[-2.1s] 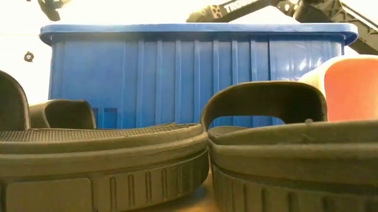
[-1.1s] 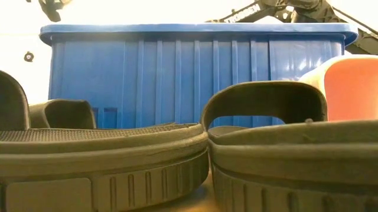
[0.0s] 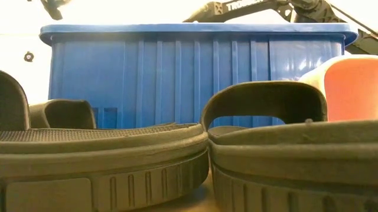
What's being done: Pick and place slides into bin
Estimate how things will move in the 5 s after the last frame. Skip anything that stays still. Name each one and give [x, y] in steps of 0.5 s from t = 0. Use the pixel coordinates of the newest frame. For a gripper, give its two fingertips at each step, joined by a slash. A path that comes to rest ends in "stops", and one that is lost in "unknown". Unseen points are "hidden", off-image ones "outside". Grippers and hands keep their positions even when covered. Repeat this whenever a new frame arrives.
blue plastic bin: [198, 86] [198, 86] [198, 86] [198, 86] [201, 86] [207, 86] stops

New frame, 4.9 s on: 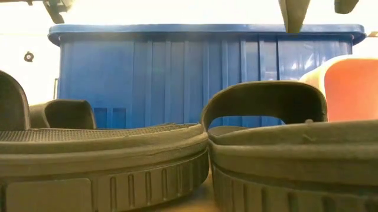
pink slide sandal: [345, 100] [346, 101] [349, 110] [356, 119] [351, 79] [311, 18] [242, 2] hidden hidden hidden hidden
right gripper: [293, 32]/[343, 13] [299, 77]/[349, 75] [313, 109]/[354, 115] [335, 118]/[364, 117] [345, 115]/[359, 104] outside outside outside outside outside outside

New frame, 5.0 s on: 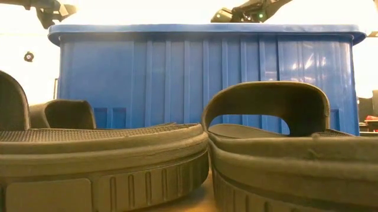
black slide sandal: [293, 153] [293, 153] [293, 153] [293, 153] [293, 153] [293, 153] [293, 153] [293, 153] [293, 153] [292, 152] [286, 111]
blue plastic bin: [207, 86] [207, 86] [210, 86] [216, 85] stops
right gripper: outside outside outside outside outside outside outside outside outside [256, 62]/[264, 55] [266, 118]/[279, 121]

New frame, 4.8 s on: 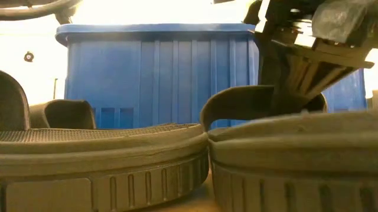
black slide sandal: [292, 150] [276, 53] [217, 17] [201, 13] hidden hidden hidden hidden hidden hidden hidden

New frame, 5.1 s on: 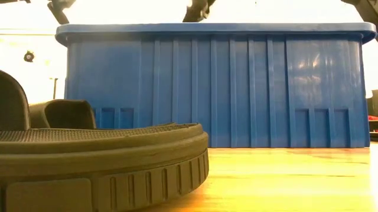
black slide sandal: [86, 126] [86, 126] [86, 126] [86, 126] [86, 126] [86, 126] [86, 126] [81, 125] [79, 124] [86, 95] [94, 59]
left gripper: outside outside outside outside [84, 64]/[99, 60] [64, 42]/[82, 34] [43, 84]/[67, 83] [28, 112]/[42, 113] [22, 118]/[31, 119] [22, 117]/[31, 117] outside

